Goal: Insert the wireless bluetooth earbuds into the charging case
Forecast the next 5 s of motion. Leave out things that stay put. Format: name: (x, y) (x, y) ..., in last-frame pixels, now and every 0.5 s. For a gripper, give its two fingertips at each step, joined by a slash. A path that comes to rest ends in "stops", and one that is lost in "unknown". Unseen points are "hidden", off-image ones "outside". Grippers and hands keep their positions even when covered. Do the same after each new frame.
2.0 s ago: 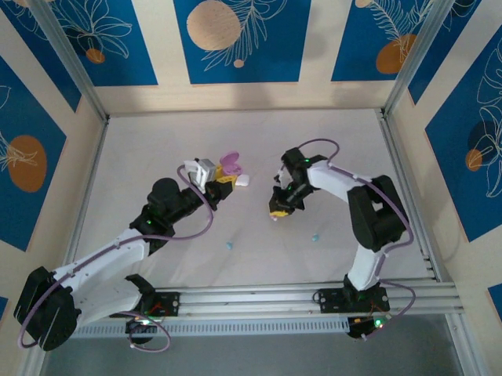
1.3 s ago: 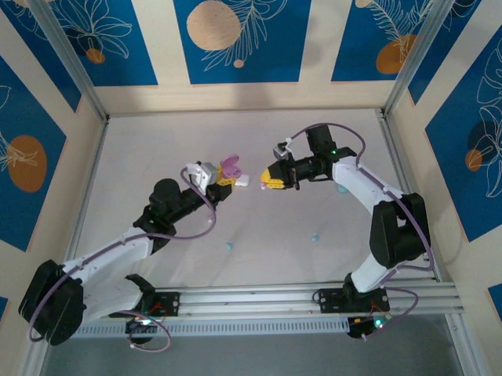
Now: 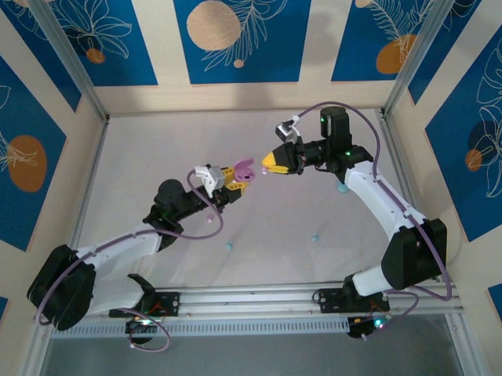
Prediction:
purple charging case: (244, 171) (243, 170) (244, 170) (245, 170) (245, 169) (246, 169) (246, 168) (246, 168) (246, 168) (239, 163) (214, 161)
purple earbud: (264, 171) (263, 170) (259, 170) (256, 170) (254, 170) (253, 170) (252, 171) (252, 171) (252, 172) (246, 165) (221, 163)
robot's left gripper: (241, 174)/(246, 181) (240, 173)/(245, 180) (241, 174)/(245, 182) (242, 174)/(247, 182) (243, 172)/(247, 180) (244, 172)/(248, 180) (244, 173)/(248, 180) (244, 173)/(248, 180) (244, 172)/(248, 180) (237, 167)/(242, 174) (213, 165)/(219, 173)
robot's right gripper: (262, 164)/(262, 166) (262, 163)/(262, 165) (257, 164)/(257, 166) (254, 164)/(255, 166) (251, 165)/(252, 167) (251, 165)/(252, 167) (250, 166)/(252, 168) (251, 165)/(254, 168) (254, 163)/(257, 166) (268, 157)/(272, 158) (251, 188)/(258, 190)

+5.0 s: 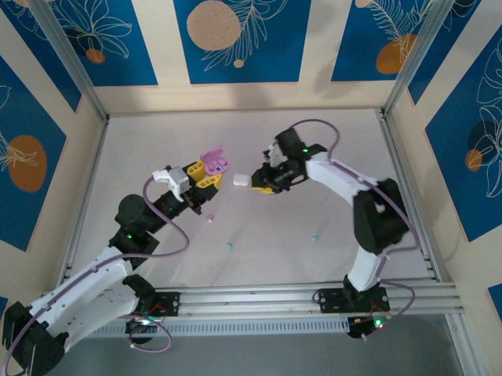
purple charging case: (214, 161) (212, 163) (211, 164) (209, 164) (208, 164) (207, 164) (207, 164) (211, 164) (233, 161) (254, 165) (254, 165)
purple earbud: (221, 163) (219, 164) (217, 165) (216, 165) (215, 165) (214, 165) (214, 165) (218, 165) (239, 165) (260, 168) hidden
purple earbud: (210, 219) (210, 219) (210, 219) (210, 219) (209, 219) (209, 220) (209, 220) (231, 216) (278, 187) (285, 167) (272, 168)
robot's left gripper: (213, 165)/(220, 173) (209, 167)/(215, 174) (208, 168)/(214, 175) (206, 169)/(213, 176) (206, 169)/(212, 176) (206, 168)/(212, 176) (205, 168)/(212, 176) (209, 168)/(215, 175) (231, 166)/(237, 173) (251, 169)/(256, 176) (253, 170)/(258, 177)
robot's right gripper: (252, 187)/(259, 189) (217, 206)/(225, 208) (207, 214)/(216, 216) (205, 214)/(214, 215) (202, 215)/(210, 215) (203, 218)/(210, 217) (205, 219)/(210, 218) (226, 214)/(231, 213) (273, 182)/(277, 184) (283, 160)/(286, 162) (257, 160)/(259, 161)

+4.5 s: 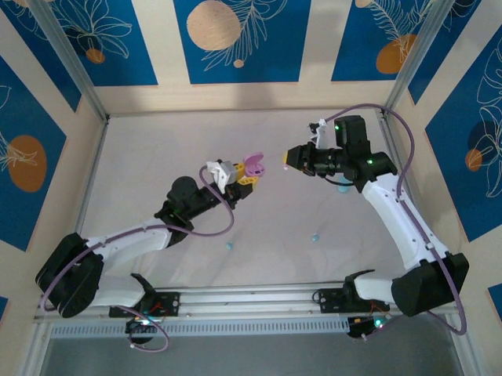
purple earbud: (285, 167) (272, 168) (259, 169) (249, 170) stops
robot's right gripper: (283, 160)/(286, 162) (256, 160)/(259, 161) (247, 165)/(250, 165) (246, 164)/(249, 164) (246, 164)/(251, 164) (246, 163)/(251, 163) (246, 163)/(252, 163) (248, 163)/(253, 163) (249, 163)/(255, 163) (262, 151)/(268, 151) (256, 135)/(264, 137)

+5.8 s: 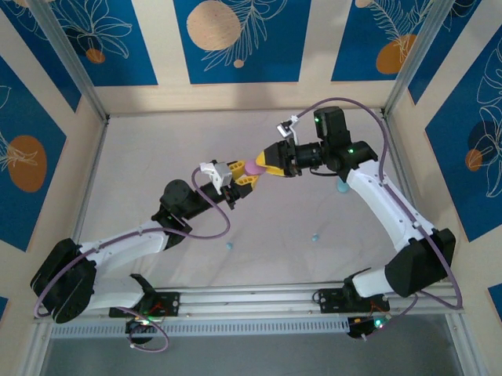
purple charging case: (255, 167) (261, 169) (266, 171) (267, 176) (263, 184) stops
blue charging case: (344, 184) (344, 184) (344, 184) (344, 184) (344, 184) (344, 184) (344, 184) (344, 184) (343, 184) (342, 185) (333, 185)
robot's left gripper: (252, 167)/(257, 174) (251, 165)/(257, 174) (245, 163)/(258, 181) (221, 163)/(240, 178) (215, 171)/(237, 186) (212, 170)/(236, 186) (216, 173)/(240, 189) stops
robot's right gripper: (257, 163)/(261, 168) (254, 165)/(256, 169) (264, 161)/(266, 165) (271, 181)/(274, 185) (262, 178)/(265, 182) (264, 183)/(272, 188) (328, 161)/(338, 169) (337, 171)/(348, 177) (339, 176)/(352, 179) (337, 180)/(350, 184) (326, 185)/(336, 186)

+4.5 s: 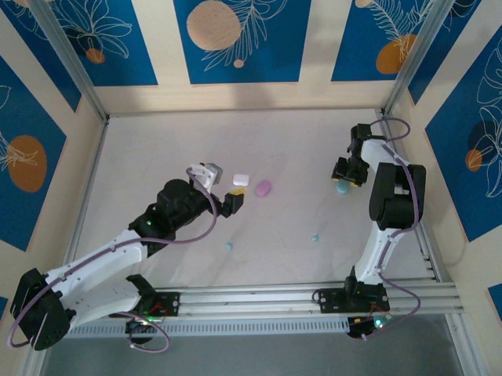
blue charging case: (343, 185) (334, 185) hidden (267, 215) (267, 215) (266, 216) (265, 216) (264, 204) (261, 189) (262, 183) (265, 183)
robot's left gripper: (218, 173)/(242, 189) (218, 173)/(242, 189) (201, 166)/(229, 179) (187, 169)/(217, 178) (186, 169)/(216, 178) (189, 170)/(218, 179) (190, 171)/(220, 180) (193, 171)/(222, 181) (224, 167)/(247, 182) (250, 175)/(263, 183) (259, 175)/(262, 177)
robot's right gripper: (338, 179)/(350, 183) (330, 185)/(339, 186) (273, 209)/(280, 204) (263, 220)/(267, 210) (274, 224)/(279, 211) (268, 226)/(272, 213) (267, 224)/(269, 210) (267, 221)/(268, 212) (258, 192)/(262, 182) (259, 190)/(263, 179) (263, 192)/(269, 177)

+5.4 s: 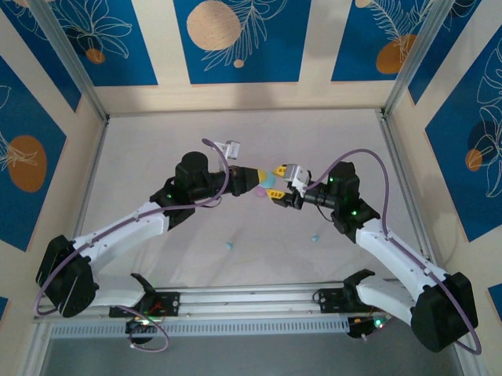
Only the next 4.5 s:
blue charging case: (267, 180) (266, 178) (263, 178) (260, 183) (259, 185) (259, 184) (258, 182) (257, 181) (253, 175) (250, 171)
robot's left gripper: (261, 172)/(264, 173) (261, 172)/(263, 172) (246, 170)/(256, 183) (250, 179)/(256, 198) (255, 181)/(259, 195) (257, 182)/(260, 195) (257, 183)/(259, 194) (256, 183)/(258, 193) (250, 178)/(254, 187) (246, 174)/(251, 183)
robot's right gripper: (267, 189)/(272, 174) (264, 185)/(268, 173) (265, 183)/(266, 173) (263, 192)/(262, 182) (262, 193)/(261, 183) (262, 193)/(261, 183) (263, 193)/(262, 181) (265, 176)/(267, 163) (268, 171)/(271, 158) (271, 170)/(276, 158)

